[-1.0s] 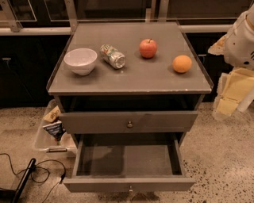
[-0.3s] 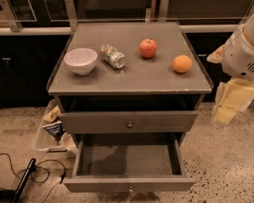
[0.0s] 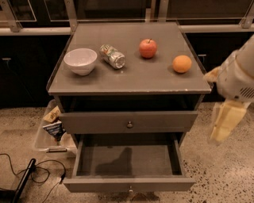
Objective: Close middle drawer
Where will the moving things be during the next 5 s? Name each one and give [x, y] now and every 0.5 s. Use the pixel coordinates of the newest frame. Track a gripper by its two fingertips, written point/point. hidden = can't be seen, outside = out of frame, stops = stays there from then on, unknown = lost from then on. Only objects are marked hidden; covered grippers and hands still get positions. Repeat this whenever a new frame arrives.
robot gripper: [204, 77]/[215, 142] [192, 121]/[199, 161] [189, 141]/[191, 161] [186, 155]/[186, 164] [176, 183]/[177, 189] [171, 191]/[173, 197] [169, 192]/[170, 197] [164, 187]/[164, 191] [161, 184]/[161, 188] stops

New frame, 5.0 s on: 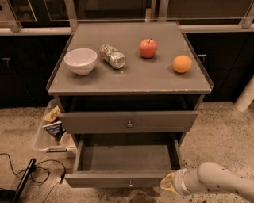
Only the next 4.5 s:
gray drawer with metal knob: [129, 160] [129, 158] [129, 153] [129, 146] [129, 143] [129, 140] stops
robot gripper: [160, 183]/[161, 187] [161, 179]/[161, 190] [162, 166]/[162, 198] [158, 153]/[157, 168] [156, 148]/[156, 153] [156, 148]/[156, 151] [156, 155]/[156, 159] [156, 158]/[156, 162] [157, 160]/[157, 164] [156, 155]/[156, 170]

